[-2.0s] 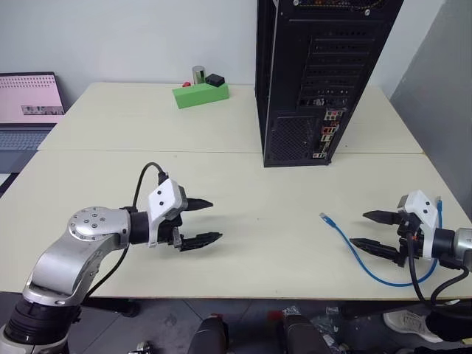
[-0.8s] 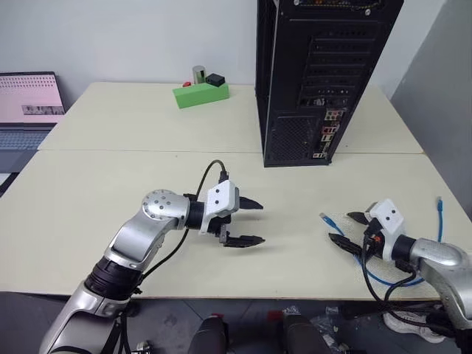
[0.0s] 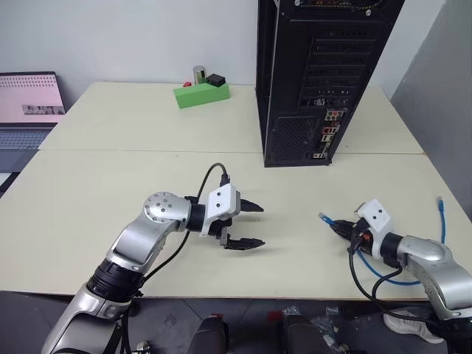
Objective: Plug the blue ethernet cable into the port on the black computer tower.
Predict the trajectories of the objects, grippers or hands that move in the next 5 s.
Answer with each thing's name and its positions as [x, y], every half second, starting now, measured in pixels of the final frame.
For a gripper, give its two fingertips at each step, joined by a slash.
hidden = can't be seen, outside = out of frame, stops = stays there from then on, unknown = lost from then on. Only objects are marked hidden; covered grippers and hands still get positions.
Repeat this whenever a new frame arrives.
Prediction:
blue ethernet cable: [395, 253] [358, 246] [352, 247] [349, 247] [350, 243] [350, 236] [346, 231] [345, 231] [344, 232] [346, 231] [358, 221]
left gripper: [264, 210]/[265, 243] [265, 206]/[265, 237] [270, 214]/[269, 237] [270, 221]/[268, 231] [272, 217]/[270, 223] [274, 205]/[272, 213] [271, 200]/[267, 210] [271, 199]/[266, 209] [270, 198]/[265, 208] [268, 193]/[266, 211] [261, 177]/[273, 207]
right gripper: [333, 221]/[330, 225] [288, 221]/[285, 227] [280, 224]/[278, 231] [277, 225]/[274, 231] [285, 218]/[281, 232] [290, 208]/[283, 227] [274, 202]/[267, 214] [273, 202]/[268, 211] [273, 201]/[269, 209] [277, 197]/[275, 203] [306, 173]/[303, 178]

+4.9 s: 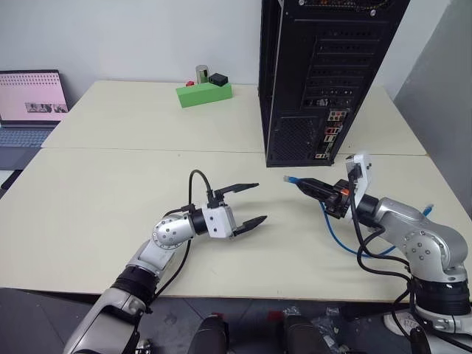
blue ethernet cable: [353, 225] [375, 206] [374, 201] [373, 199] [372, 198] [372, 198] [371, 198] [370, 198] [369, 197] [368, 197] [364, 195]
left gripper: [259, 184]/[267, 216] [271, 146]/[299, 169] [265, 141]/[289, 162] [265, 139]/[288, 160] stops
right gripper: [299, 179]/[296, 184] [334, 147]/[330, 150] [332, 138]/[328, 142] [333, 134]/[329, 138] [335, 131]/[330, 134] [333, 132]/[329, 136] [331, 133]/[326, 137] [331, 133]/[326, 136] [331, 132]/[326, 136] [331, 131]/[326, 135] [327, 130]/[322, 134]

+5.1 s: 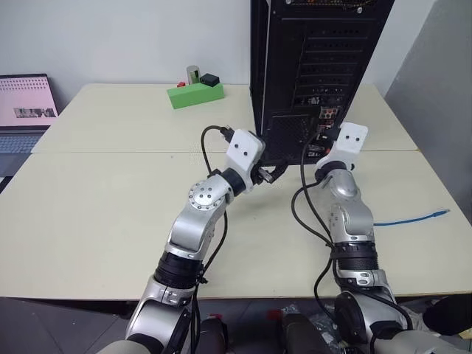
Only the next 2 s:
left gripper: [263, 136]/[287, 160] [262, 135]/[286, 158] [263, 132]/[287, 154] [264, 127]/[289, 149] [264, 126]/[289, 148]
right gripper: [327, 130]/[322, 133] [324, 128]/[319, 132] [327, 130]/[318, 134] [337, 133]/[322, 141] [345, 136]/[327, 146]

